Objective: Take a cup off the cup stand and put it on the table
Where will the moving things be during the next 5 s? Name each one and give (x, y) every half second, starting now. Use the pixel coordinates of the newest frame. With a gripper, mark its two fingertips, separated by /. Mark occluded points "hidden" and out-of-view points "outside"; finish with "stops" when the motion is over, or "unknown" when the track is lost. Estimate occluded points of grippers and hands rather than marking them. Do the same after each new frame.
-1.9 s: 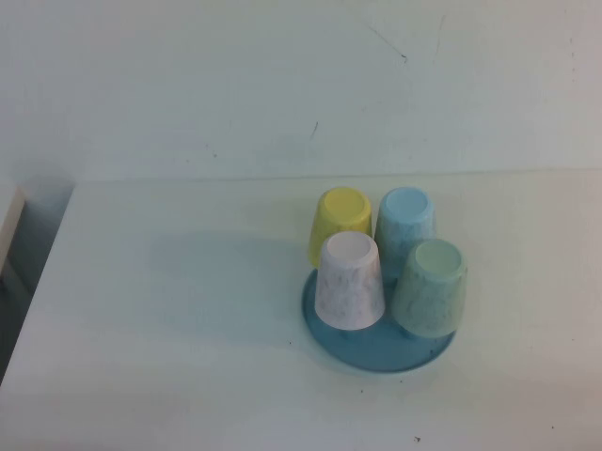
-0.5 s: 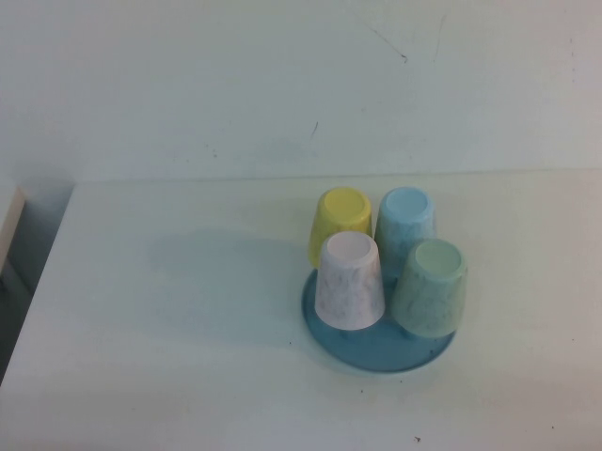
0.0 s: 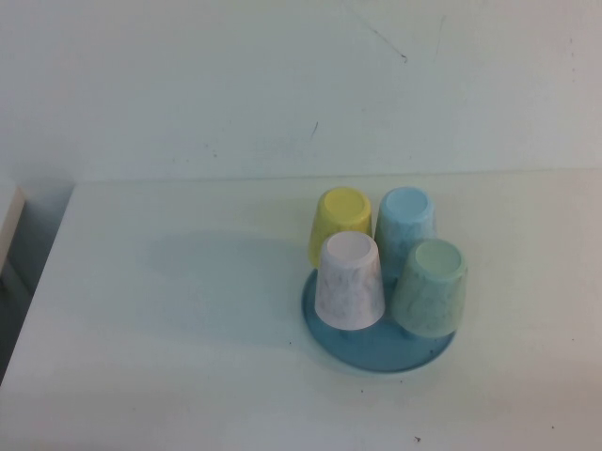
green cup: (430, 288) (430, 288) (430, 288) (430, 288) (430, 288) (430, 288) (430, 288) (430, 288) (429, 289) (429, 278) (465, 236)
robot's right gripper: outside outside outside outside outside (553, 269)/(553, 269) (487, 254)/(501, 220) (432, 265)/(456, 218) (424, 290)/(447, 246) (415, 301)/(434, 262) (440, 215)/(469, 170)

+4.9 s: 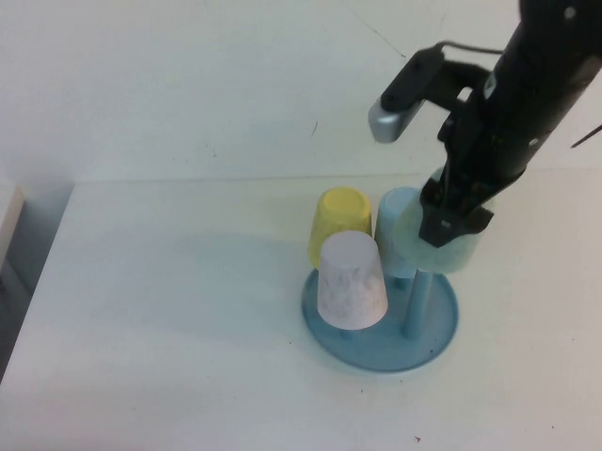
green cup: (442, 223) (556, 289) (599, 315) (527, 297) (461, 234) (450, 203) (450, 208) (450, 207) (450, 201) (452, 197) (454, 193)
robot's left gripper: outside outside outside outside outside (18, 421)/(18, 421) (128, 386)/(129, 386) (265, 260)/(283, 285) (384, 204)/(400, 223) (446, 206)/(464, 227) (470, 226)/(473, 229)
robot's right gripper: (430, 237)/(455, 194) (584, 225)/outside outside (525, 338)/(580, 325) (449, 170)/(461, 210) (448, 176)/(459, 211) (448, 188)/(460, 213) (448, 188)/(459, 212) (448, 182)/(458, 205) (448, 178)/(457, 202) (451, 175)/(457, 197)

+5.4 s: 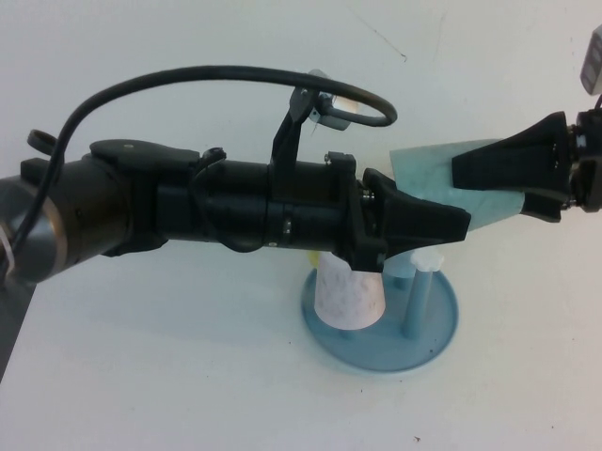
green cup: (455, 190) (451, 178) (420, 219) (292, 263) (191, 308) (200, 337) stops
robot's left gripper: (471, 227)/(473, 230) (472, 216)/(474, 218) (431, 248)/(432, 250) (220, 282)/(222, 284) (212, 343)/(213, 344) (215, 366)/(218, 370) (214, 307)/(235, 332) (247, 257)/(247, 258) (171, 311)/(171, 311) (74, 400)/(75, 400) (85, 437)/(85, 438)
robot's right gripper: (451, 176)/(456, 194) (451, 156)/(454, 164) (503, 114)/(506, 131) (528, 167)/(541, 171) (529, 175)/(542, 179) (530, 185)/(544, 187) (530, 182)/(543, 185) (557, 146)/(564, 141) outside outside outside

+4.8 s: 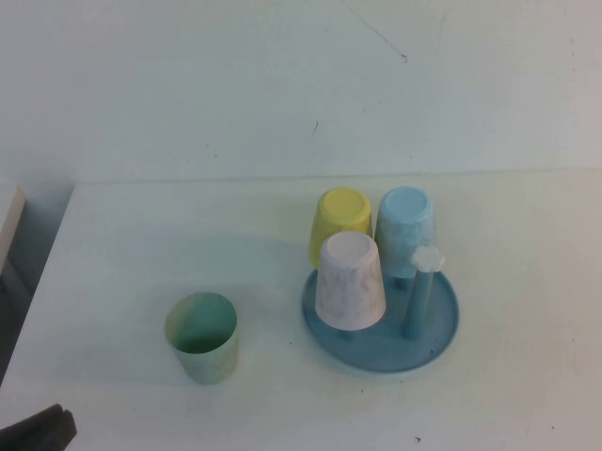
robot's left gripper: (76, 419)/(76, 419) outside outside outside outside outside outside outside outside outside outside

